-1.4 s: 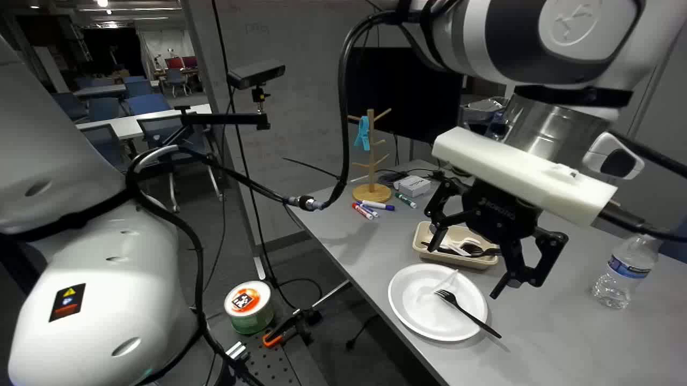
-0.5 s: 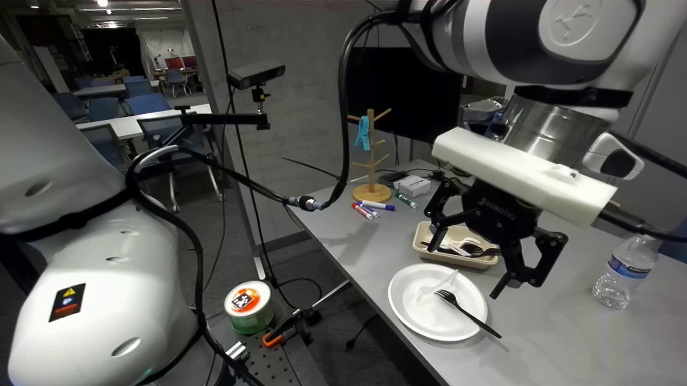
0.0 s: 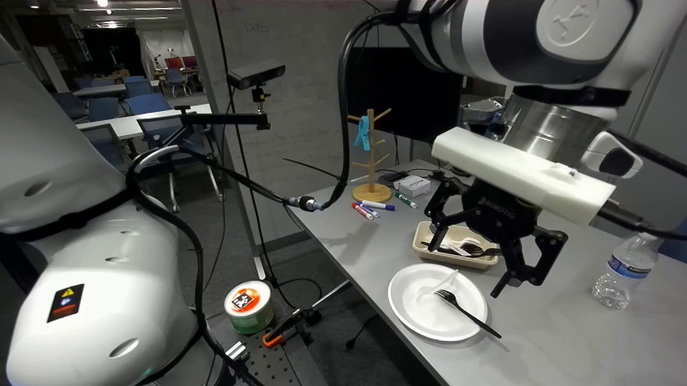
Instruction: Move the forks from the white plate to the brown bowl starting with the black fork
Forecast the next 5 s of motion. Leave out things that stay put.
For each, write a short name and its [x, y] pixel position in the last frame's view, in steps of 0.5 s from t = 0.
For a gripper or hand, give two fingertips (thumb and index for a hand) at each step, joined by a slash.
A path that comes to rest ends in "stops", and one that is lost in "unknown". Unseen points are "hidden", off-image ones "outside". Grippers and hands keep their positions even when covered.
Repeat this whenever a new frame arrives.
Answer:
gripper: [495, 295]/[436, 254] [593, 221]/[509, 189] [588, 225]/[506, 193] [550, 220]/[486, 202] [502, 224]/[456, 213] [499, 227]/[454, 216] [481, 245]/[445, 225] [467, 276]/[449, 247] [464, 286]/[459, 255] stops

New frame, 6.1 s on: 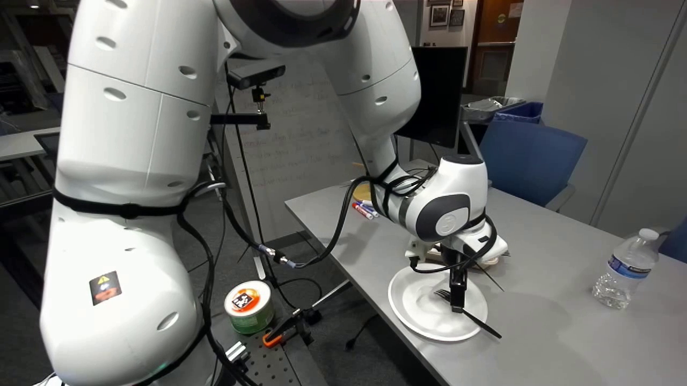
black plastic fork: [467, 313] [469, 310] [471, 307] [473, 302] [471, 270] [465, 235] [467, 212] [475, 223] [482, 240] [476, 248] [476, 248]
white VR controller: hidden hidden hidden hidden hidden hidden [20, 129] [27, 155] [16, 155] [2, 137] hidden
human hand: outside outside outside outside outside [6, 120]/[17, 132] [46, 132]/[49, 148] [56, 160]/[60, 176] [41, 160]/[44, 177] [15, 146]/[19, 164] outside
gripper: [456, 310]/[458, 282] [461, 320]/[463, 297] [466, 314]/[466, 307] [468, 309]/[468, 306] [469, 279]/[468, 276] [463, 242]/[462, 239] [466, 218]/[465, 216] [473, 229]/[473, 226] [481, 245]/[481, 242] [474, 253]/[470, 238] [463, 251]/[454, 229]

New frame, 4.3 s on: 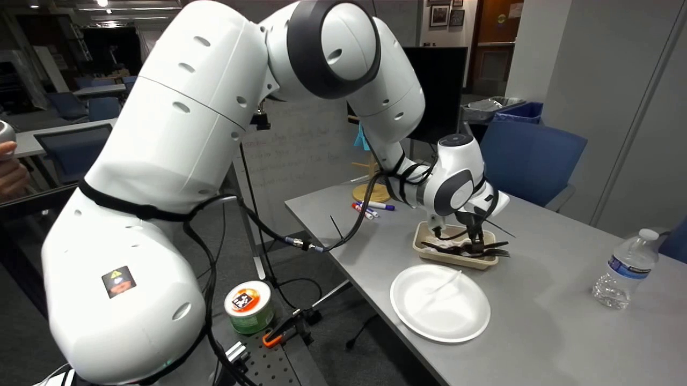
clear plastic fork: [441, 288] [441, 288] [441, 288] [441, 288] [441, 288] [441, 289] [445, 297] [445, 285] [443, 266] [442, 232] [458, 214]
white VR controller: [2, 137] hidden hidden hidden hidden hidden hidden hidden hidden [6, 98] [28, 135]
human hand: [15, 146]/[19, 164] outside outside outside outside outside outside outside outside [25, 103]/[28, 121] [57, 138]/[58, 155]
gripper: [479, 251]/[476, 242] [470, 253]/[463, 231] [456, 258]/[445, 235] [460, 283]/[441, 260] [465, 303]/[443, 281] [461, 303]/[444, 287] [456, 298]/[452, 294] [455, 295]/[454, 294] [454, 265]/[453, 264] [450, 229]/[449, 228] [466, 215]/[465, 214]

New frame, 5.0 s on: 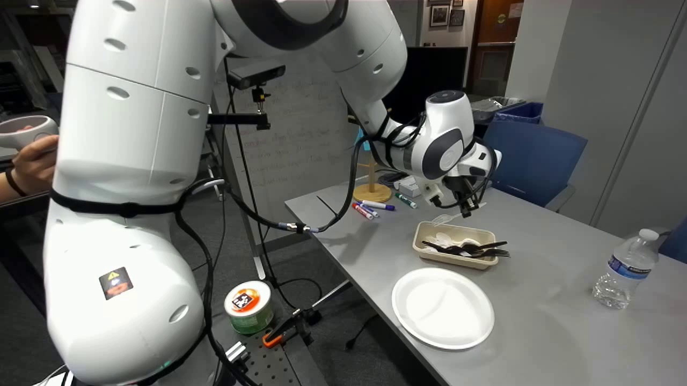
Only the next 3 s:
clear plastic fork: [458, 214] [465, 228] [472, 241] stops
white VR controller: [28, 135] [19, 135] [11, 135] hidden hidden hidden hidden
human hand: [57, 138]/[58, 155] [49, 138]/[49, 156] [42, 137]/[40, 157] outside outside outside outside
gripper: [466, 215]/[465, 214] [477, 235]/[476, 234] [483, 246]/[477, 236] [478, 253]/[464, 233] [467, 258]/[446, 240] [459, 271]/[433, 252] [460, 274]/[431, 252]

